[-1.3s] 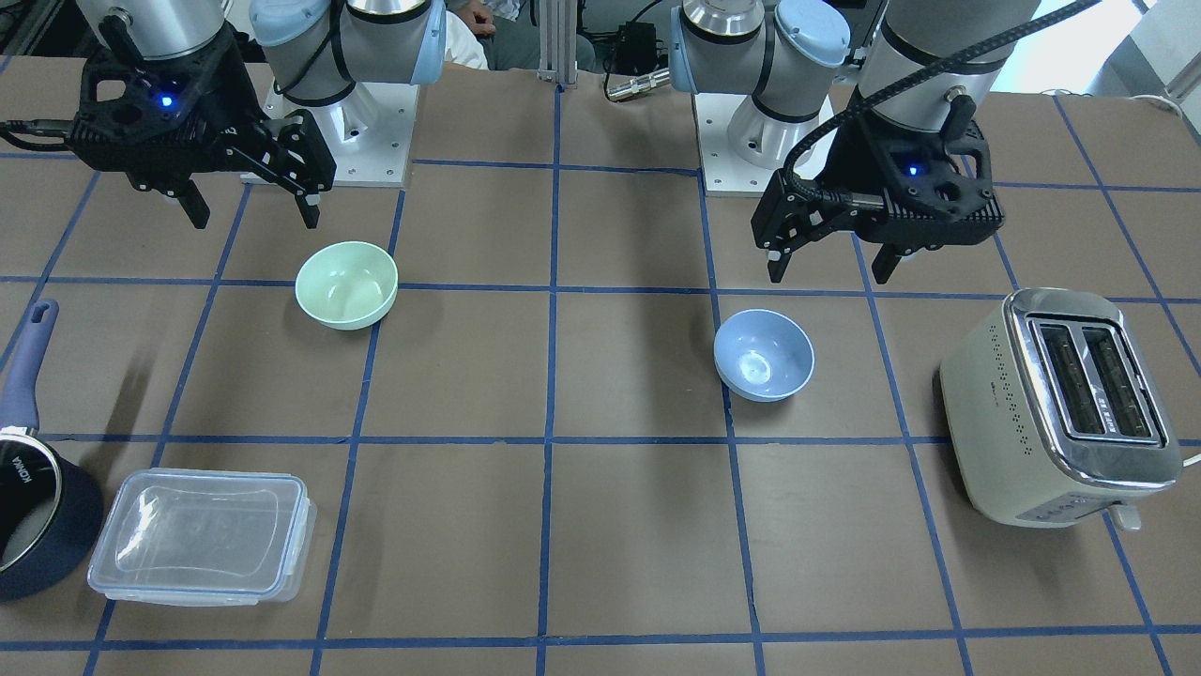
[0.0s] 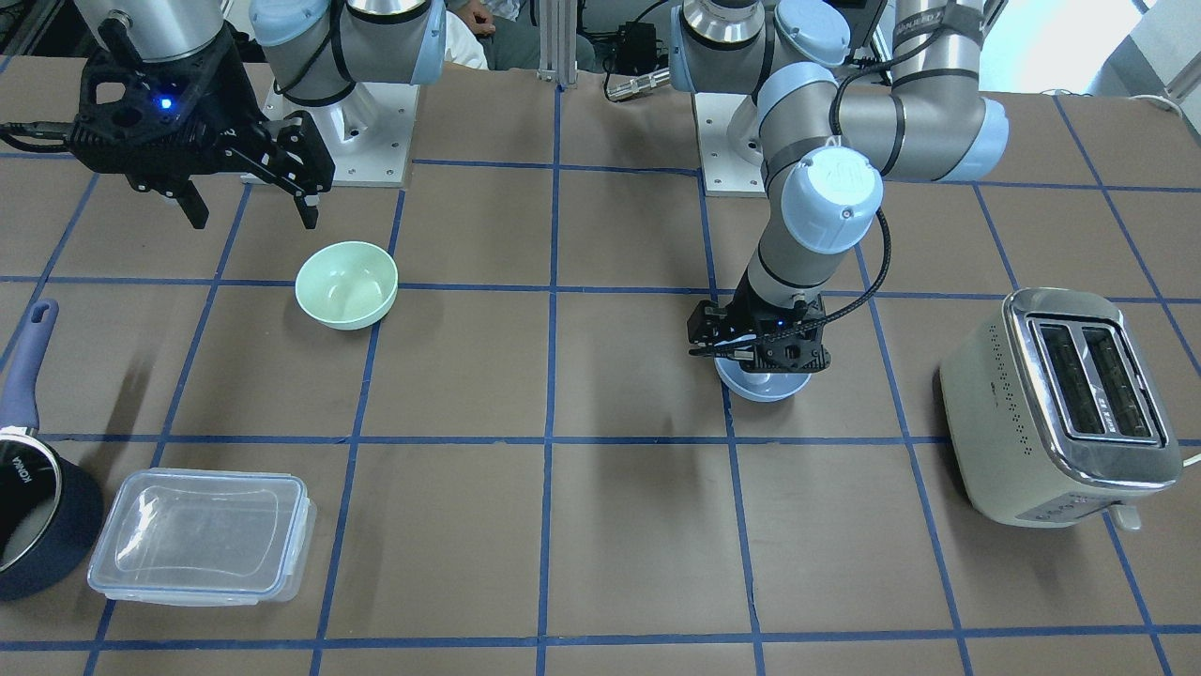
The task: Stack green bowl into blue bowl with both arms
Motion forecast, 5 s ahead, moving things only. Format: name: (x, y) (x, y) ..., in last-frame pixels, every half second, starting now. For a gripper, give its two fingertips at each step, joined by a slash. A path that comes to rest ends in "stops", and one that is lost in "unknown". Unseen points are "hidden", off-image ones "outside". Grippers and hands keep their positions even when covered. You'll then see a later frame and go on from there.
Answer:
blue bowl: (764, 355) (746, 363) (729, 372) (705, 379) (613, 388) (587, 407) (566, 417) stops
robot's left gripper: (774, 349)/(708, 350) (751, 370)/(693, 371) (712, 375)/(706, 375) (652, 381)/(647, 382) (559, 395)/(555, 396) (531, 415)/(527, 415) (606, 421)/(563, 428) (789, 373)/(701, 382) (869, 285)/(776, 284) (894, 266)/(797, 259) (899, 258)/(803, 250)
robot's right gripper: (310, 225)/(209, 224) (309, 225)/(207, 224) (306, 225)/(204, 224) (306, 224)/(204, 223) (306, 224)/(204, 222) (305, 223)/(203, 221) (305, 223)/(203, 221) (299, 229)/(198, 228) (257, 275)/(168, 274) (299, 274)/(226, 273) (321, 267)/(255, 264)

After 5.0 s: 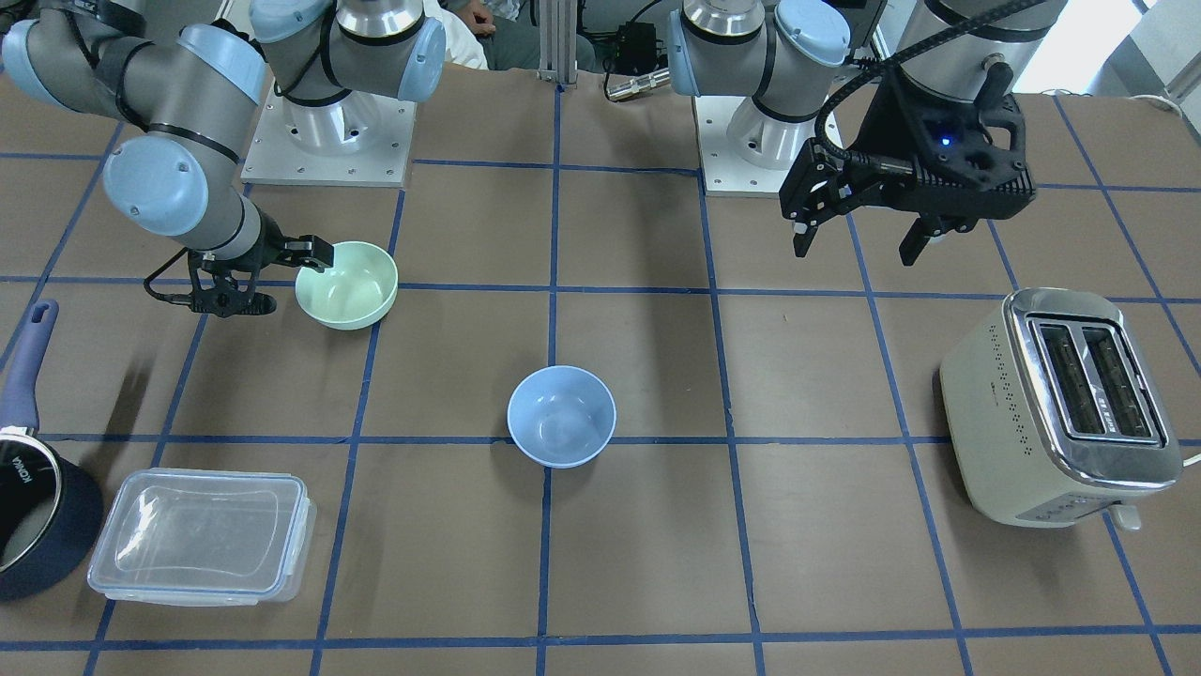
green bowl: (345, 285) (344, 291) (343, 296) (412, 334) (484, 374) (556, 413) stops
robot's left gripper: (899, 258)/(802, 251) (914, 233)/(817, 230) (923, 239)/(823, 235) (905, 247)/(806, 239) stops
robot's right gripper: (320, 267)/(254, 263) (326, 282)/(277, 279) (301, 293)/(298, 292) (291, 323)/(288, 323) (377, 397)/(373, 397) (500, 409)/(497, 408) (514, 413)/(493, 412) (495, 406)/(420, 404) (401, 315)/(307, 311) (324, 216)/(233, 219) (319, 204)/(223, 206)

